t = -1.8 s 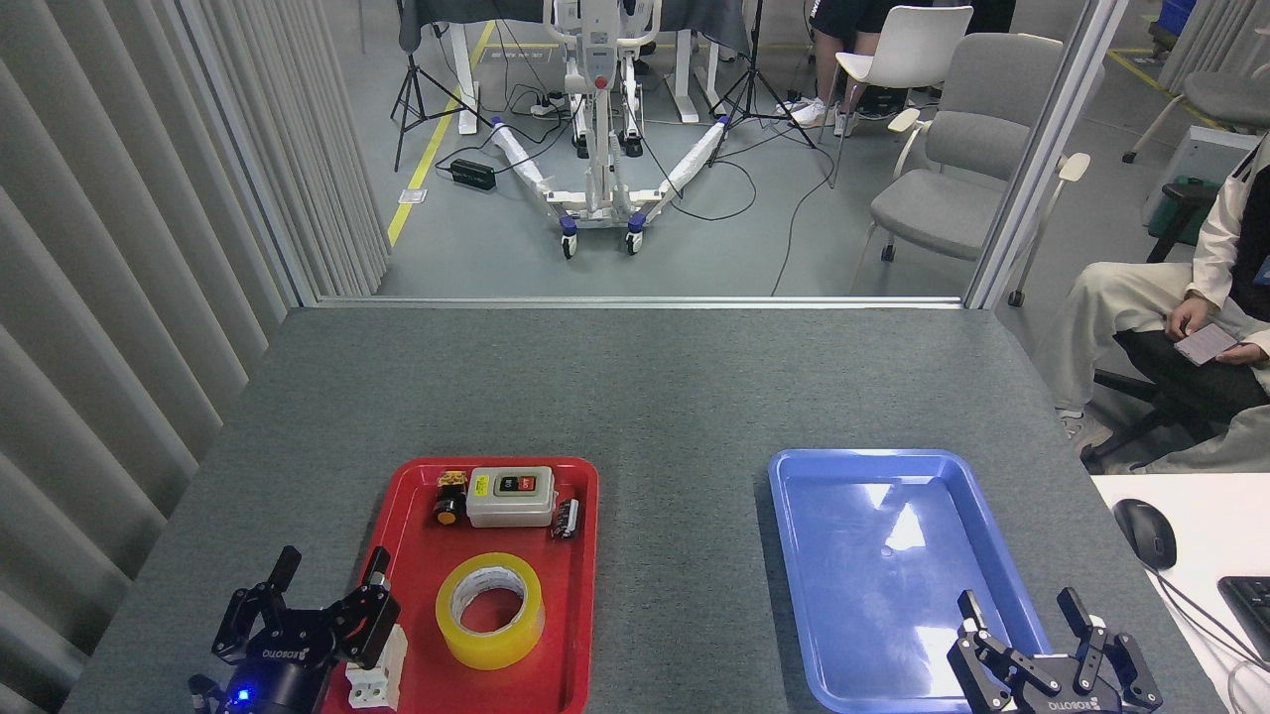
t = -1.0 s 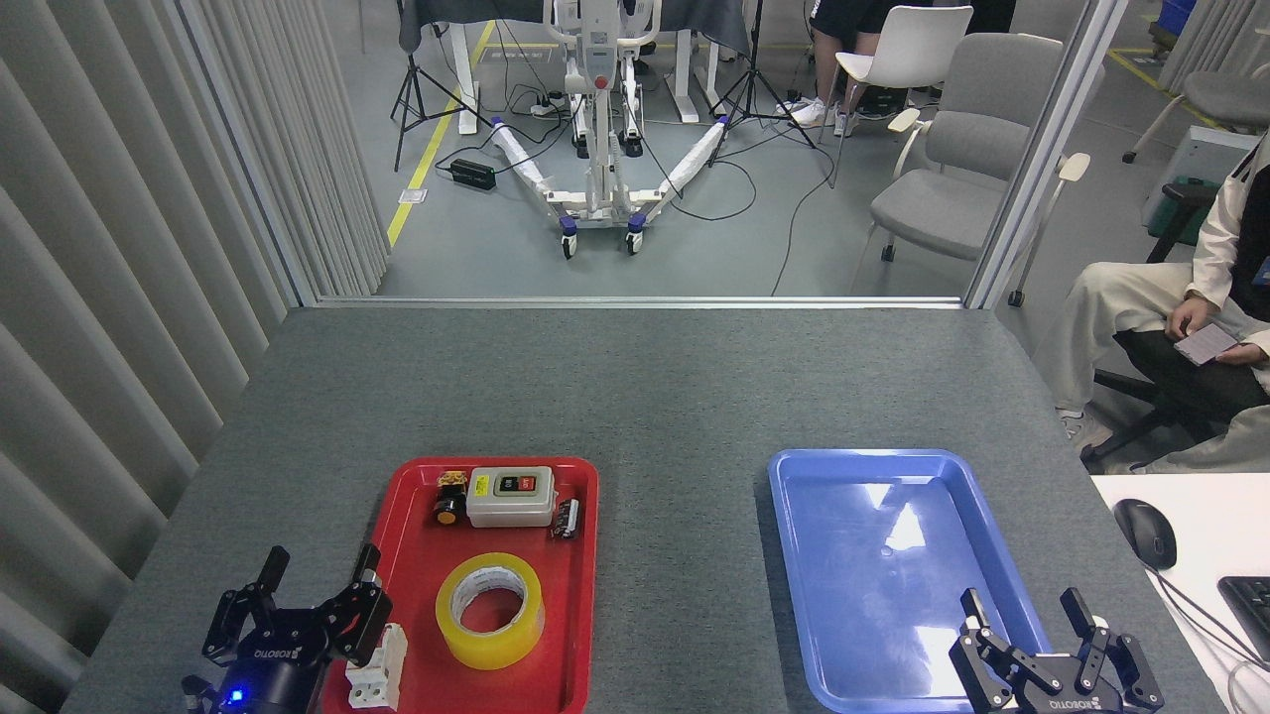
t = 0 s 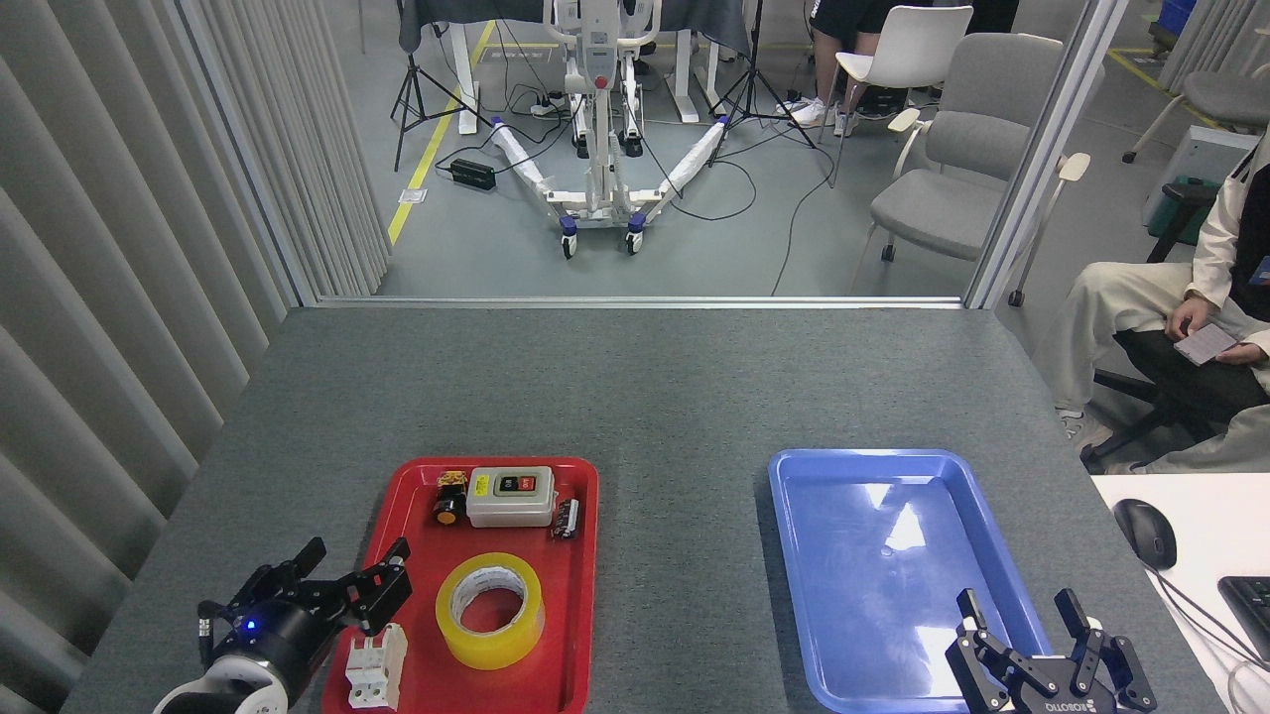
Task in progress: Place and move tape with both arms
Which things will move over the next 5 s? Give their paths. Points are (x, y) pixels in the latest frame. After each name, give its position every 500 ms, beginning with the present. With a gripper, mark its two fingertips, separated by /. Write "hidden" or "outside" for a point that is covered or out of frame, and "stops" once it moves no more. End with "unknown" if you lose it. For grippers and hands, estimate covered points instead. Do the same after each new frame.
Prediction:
yellow tape roll: (490, 611) (490, 611) (490, 611) (490, 611) (491, 617) (494, 602) (554, 543) (678, 547) (741, 577) (749, 583) (758, 589)
robot's left gripper: (324, 543)/(401, 541) (395, 547)/(462, 545) (405, 552)/(474, 563) (411, 578)/(470, 588) (452, 599)/(459, 600) (467, 605)/(467, 605) (507, 492)/(507, 492) (694, 538)/(694, 538) (721, 550)/(721, 550) (737, 556)/(737, 556) (745, 563)/(745, 563)
robot's right gripper: (1056, 590)/(965, 591) (1058, 591)/(967, 593) (1057, 596)/(967, 597) (1055, 598)/(965, 598) (1053, 598)/(963, 598) (1055, 597)/(965, 597) (1051, 598)/(961, 599) (984, 576)/(909, 602) (919, 604)/(870, 666) (842, 580)/(800, 650) (786, 605)/(749, 684)

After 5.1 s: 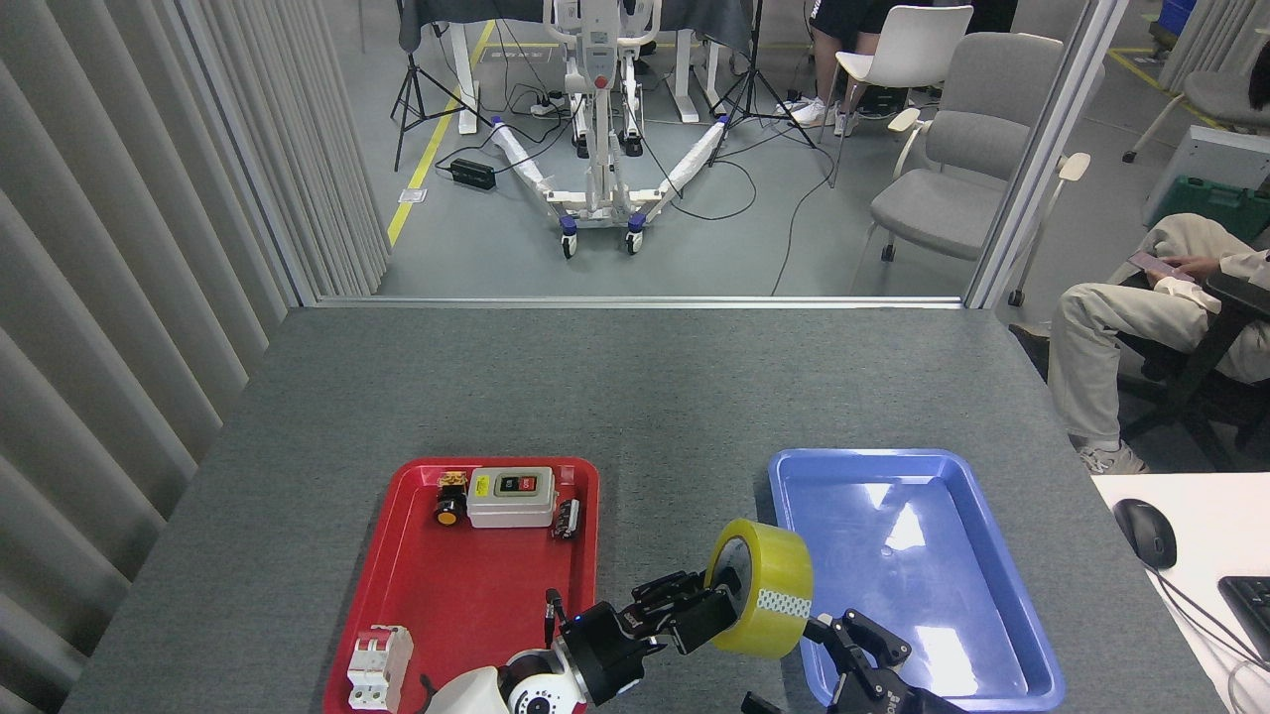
yellow tape roll: (758, 589) (762, 593) (789, 617) (815, 626) (873, 613) (935, 576) (957, 551) (930, 558) (899, 564) (886, 567) (887, 567)
robot's left gripper: (745, 562)/(745, 562) (748, 562)/(748, 562) (745, 569)/(780, 591) (752, 569)/(787, 592) (626, 504)/(665, 508) (395, 509)/(464, 513) (375, 518)/(447, 519) (376, 517)/(447, 518) (382, 522)/(450, 523) (353, 436)/(424, 439) (282, 428)/(352, 420)
robot's right gripper: (777, 615)/(744, 688) (759, 628)/(741, 665) (744, 650)/(744, 650) (754, 642)/(754, 642) (793, 629)/(793, 629) (891, 564)/(891, 564) (909, 542)/(908, 542) (884, 546)/(877, 545) (923, 560)/(855, 543) (946, 537)/(879, 526) (1015, 524)/(943, 535)

